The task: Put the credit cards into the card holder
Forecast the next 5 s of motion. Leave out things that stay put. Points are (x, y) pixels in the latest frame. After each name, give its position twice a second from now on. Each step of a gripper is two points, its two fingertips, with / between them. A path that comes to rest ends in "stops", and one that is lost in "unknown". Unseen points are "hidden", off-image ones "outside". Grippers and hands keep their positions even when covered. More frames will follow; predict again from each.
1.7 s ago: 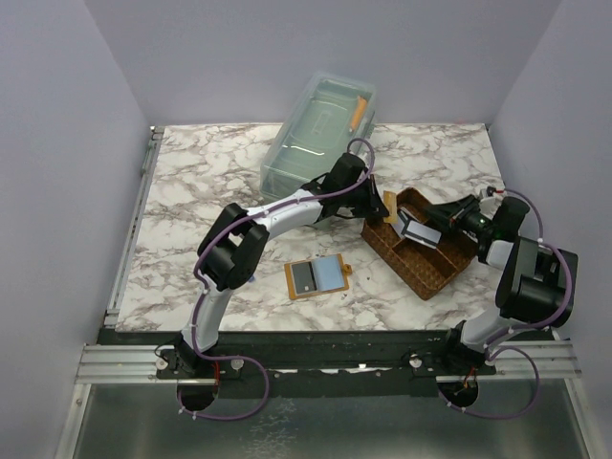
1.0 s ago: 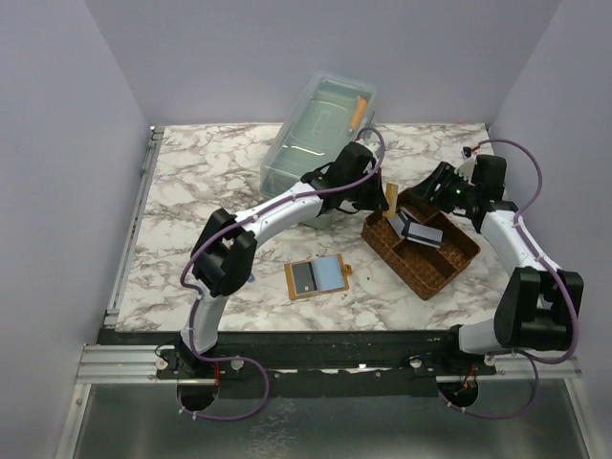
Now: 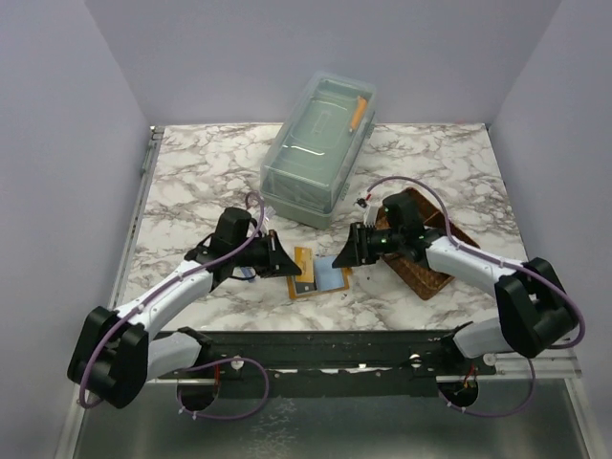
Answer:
gold credit card: (303, 264) (305, 275) (306, 282) (308, 277) (308, 279) (310, 277) (314, 272) (317, 271) (321, 271) (325, 272) (331, 273)
robot's left gripper: (301, 272)/(301, 272) (303, 283)/(303, 283) (304, 285)/(304, 285) (305, 281)/(305, 281) (304, 284)/(304, 284) (307, 278)/(307, 278) (310, 277)/(310, 277) (314, 276)/(314, 276) (315, 278)/(320, 275) (314, 271)/(325, 267) (321, 274)/(336, 272)

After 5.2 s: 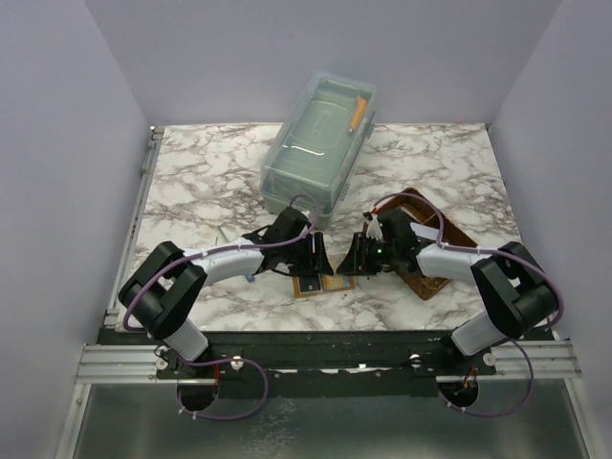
gold credit card: (332, 273) (332, 273) (332, 273) (332, 273) (331, 273) (325, 274) (313, 275) stops
white card with black stripe: (422, 234) (422, 234) (422, 234) (422, 234) (422, 234) (422, 234) (422, 234) (422, 234) (422, 234) (420, 229) (418, 222)
robot's left gripper: (317, 275)/(332, 273) (325, 275)/(334, 274) (321, 272)/(328, 271) (326, 276)/(326, 276) (326, 276)/(326, 276) (318, 273)/(322, 273) (285, 244)/(295, 243) (301, 240)/(316, 241) (311, 240)/(325, 243) (312, 240)/(327, 243) (319, 238)/(334, 240)
robot's right gripper: (338, 270)/(345, 272) (339, 272)/(345, 273) (340, 272)/(346, 274) (339, 273)/(345, 275) (337, 272)/(343, 274) (328, 271)/(333, 272) (309, 266)/(318, 266) (392, 223)/(407, 229) (439, 227)/(454, 243) (428, 230)/(434, 240) (427, 233)/(428, 234)

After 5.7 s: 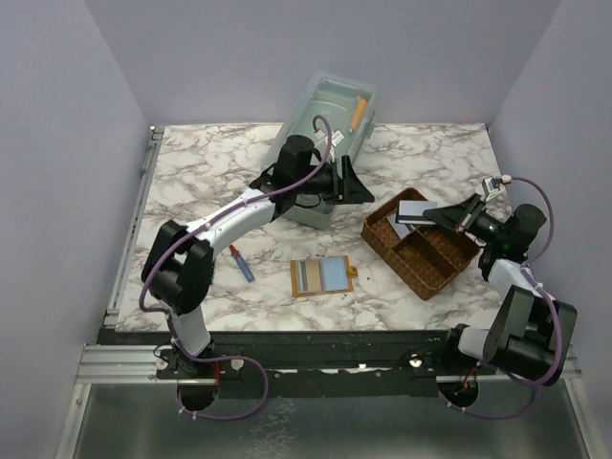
white card with black stripe: (416, 212) (412, 212) (411, 212) (411, 224) (401, 260) (390, 295) stops
black credit card: (411, 215) hidden hidden (403, 208) (399, 208) (397, 211) (399, 222) (402, 223) stops
robot's left gripper: (363, 200)/(373, 198) (386, 206)/(391, 205) (392, 210)/(394, 209) (393, 211)/(393, 211) (382, 204)/(382, 204) (376, 202)/(376, 202) (352, 223)/(352, 223) (335, 246)/(344, 248) (327, 261)/(338, 264) stops
robot's right gripper: (424, 212)/(424, 212) (421, 210)/(421, 210) (420, 210)/(420, 210) (421, 210)/(420, 210) (420, 210)/(420, 210) (418, 202)/(423, 207) (397, 210)/(413, 218) (351, 258)/(371, 259) (368, 286)/(390, 289) (371, 285)/(398, 290) (357, 292)/(381, 295)

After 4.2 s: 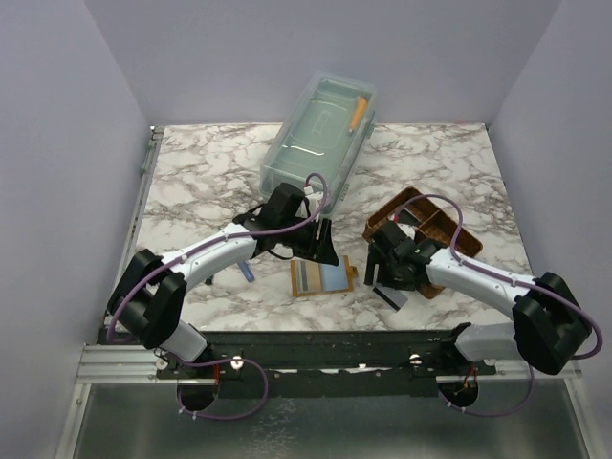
white card with black stripe: (390, 295) (390, 295) (390, 295) (390, 295) (382, 296) (375, 297) (372, 297) (368, 308) (364, 319) stops
robot's left gripper: (328, 260)/(339, 263) (328, 260)/(340, 263) (329, 261)/(340, 263) (330, 261)/(341, 264) (329, 262)/(340, 265) (330, 263)/(341, 266) (331, 264)/(342, 267) (329, 266)/(341, 269) (328, 267)/(340, 270) (363, 295)/(368, 298) (366, 311)/(367, 311)
robot's right gripper: (368, 282)/(395, 286) (370, 285)/(396, 290) (356, 296)/(384, 300) (370, 279)/(401, 286) (370, 285)/(398, 291) (358, 298)/(381, 302) (373, 276)/(390, 280) (365, 288)/(374, 289) (358, 301)/(368, 302) (364, 313)/(380, 319) (364, 332)/(379, 340)

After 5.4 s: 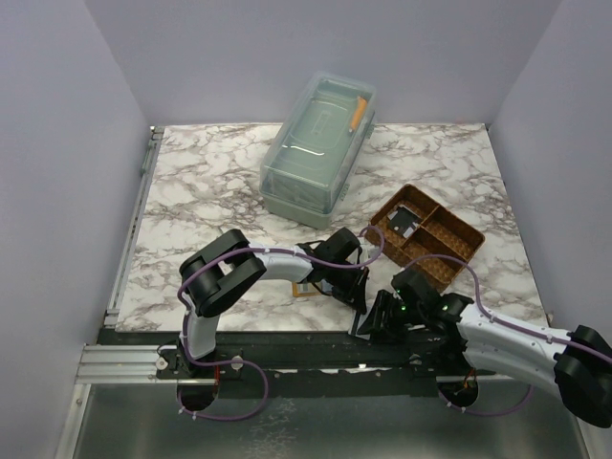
white card with black stripe: (362, 323) (362, 320) (361, 308) (348, 294) (335, 284) (332, 279) (331, 277) (330, 278) (328, 275) (329, 277) (332, 280)
robot's left gripper: (365, 312)/(366, 312) (365, 312)/(365, 312) (355, 293)/(365, 296) (313, 269)/(324, 268) (307, 269)/(310, 268) (301, 270)/(303, 269) (300, 271)/(301, 270) (299, 270)/(301, 270) (300, 270)/(301, 270) (299, 269)/(302, 269) (294, 270)/(300, 269)
robot's right gripper: (359, 330)/(372, 338) (363, 330)/(365, 332) (361, 316)/(361, 316) (347, 299)/(347, 299) (342, 290)/(342, 290) (340, 283)/(340, 283) (338, 283)/(338, 283) (337, 285)/(337, 285) (334, 280)/(334, 280) (336, 284)/(336, 284) (339, 286)/(339, 286)

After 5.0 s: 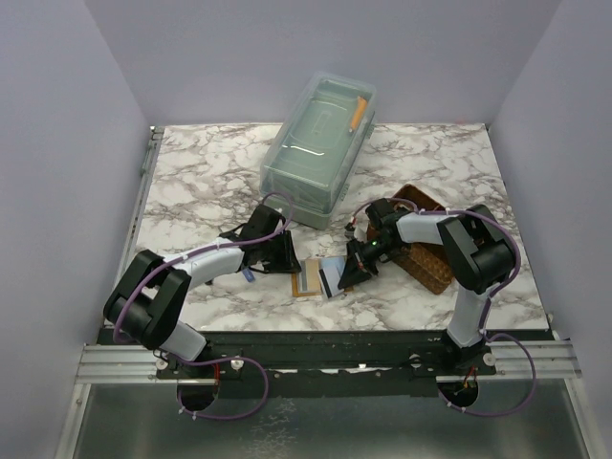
white card with black stripe: (332, 280) (329, 276) (330, 277) (329, 275) (328, 274) (325, 270) (325, 268) (325, 265) (324, 265) (321, 269) (320, 271)
robot's right gripper: (339, 287)/(339, 287) (336, 281)/(336, 281) (339, 285)/(339, 285) (336, 281)/(336, 281) (337, 283)/(337, 283) (331, 277)/(331, 277) (326, 282)/(326, 282) (331, 278)/(331, 278) (331, 271)/(331, 271) (324, 276)/(324, 276) (327, 286)/(327, 286)

